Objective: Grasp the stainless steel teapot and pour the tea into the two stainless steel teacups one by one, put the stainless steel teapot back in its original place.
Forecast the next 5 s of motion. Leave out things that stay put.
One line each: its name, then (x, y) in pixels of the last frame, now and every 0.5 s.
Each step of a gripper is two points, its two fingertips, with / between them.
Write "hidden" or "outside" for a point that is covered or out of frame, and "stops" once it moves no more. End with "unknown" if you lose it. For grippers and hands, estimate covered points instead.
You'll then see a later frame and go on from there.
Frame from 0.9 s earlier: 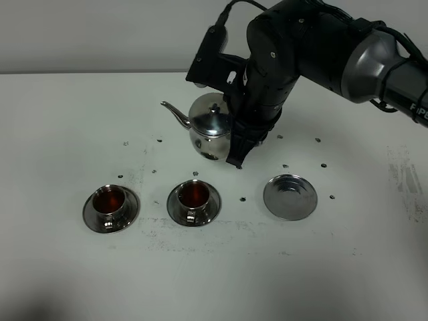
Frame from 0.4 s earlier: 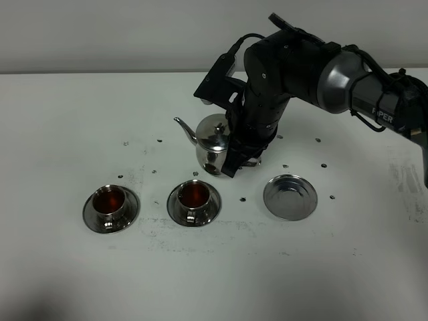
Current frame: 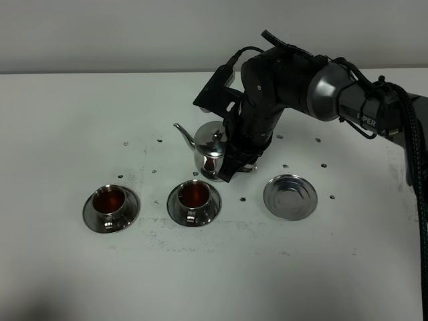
stainless steel teapot: (216, 150) (243, 135) (293, 135) (304, 162) (294, 179) (293, 181) (293, 184) (295, 184) (292, 183) stops
black robot gripper: (241, 169)/(247, 161) (270, 155)/(276, 147) (313, 161)/(321, 155) (315, 192)/(324, 189) (300, 207)/(310, 205) (301, 209)/(310, 207) (301, 212)/(310, 209) (302, 211)/(311, 209) (301, 211)/(310, 208) (300, 211)/(315, 207) (304, 204)/(329, 199)

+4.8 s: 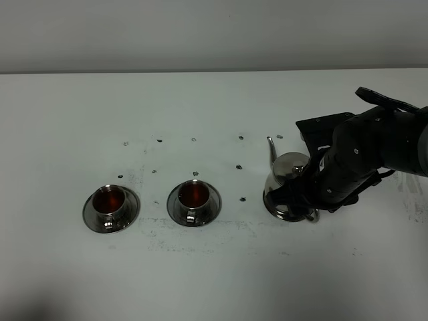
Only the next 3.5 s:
black robot gripper: (299, 211)/(324, 206) (311, 192)/(337, 188) (332, 181)/(359, 177) (378, 193)/(405, 191) outside outside outside outside

